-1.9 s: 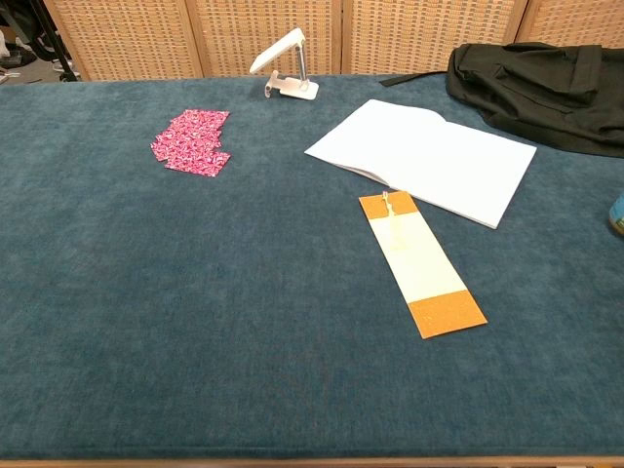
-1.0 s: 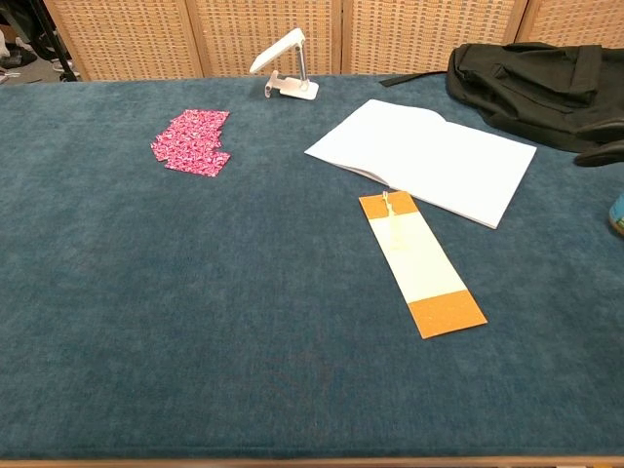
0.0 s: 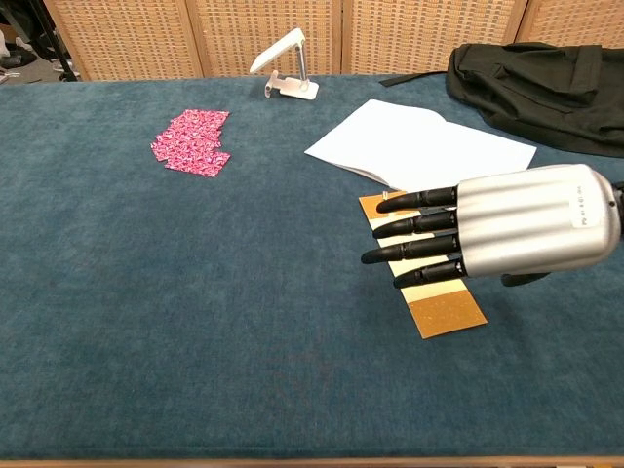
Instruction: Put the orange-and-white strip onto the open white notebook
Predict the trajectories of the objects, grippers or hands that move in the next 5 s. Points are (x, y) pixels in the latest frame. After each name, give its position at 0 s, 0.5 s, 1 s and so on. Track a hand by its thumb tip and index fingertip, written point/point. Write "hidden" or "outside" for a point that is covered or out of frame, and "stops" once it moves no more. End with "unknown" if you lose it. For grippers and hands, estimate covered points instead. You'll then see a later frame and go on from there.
orange-and-white strip: (420, 263) (420, 263) (420, 263) (428, 243) (406, 161) (448, 71) (474, 102) (471, 135) (455, 141) (447, 142) (447, 142)
five-fingered robot hand: (503, 281)/(395, 284) (488, 286)/(386, 291) (482, 295)/(385, 299) (479, 285)/(401, 284) (450, 211)/(398, 195) (466, 123)/(428, 97) (485, 143)/(452, 121) (485, 170)/(453, 152) (471, 174)/(424, 151) (451, 173)/(388, 138) (449, 140)/(395, 131)

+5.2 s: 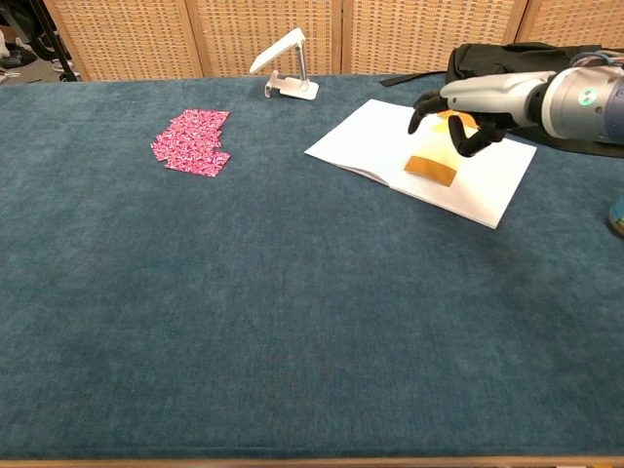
orange-and-white strip: (447, 142) (447, 143) (448, 145) (446, 152) (446, 152) (440, 153) (435, 155) (441, 153) (439, 154) stops
five-fingered robot hand: (453, 119)/(410, 132) (473, 144)/(430, 144) (473, 166)/(432, 160) (470, 175)/(429, 168) (466, 172)/(427, 164) (457, 174)/(421, 165) (449, 181)/(413, 170) (457, 181)/(421, 170) (454, 181)/(418, 171) (451, 176)/(415, 166) (438, 147)/(398, 136)

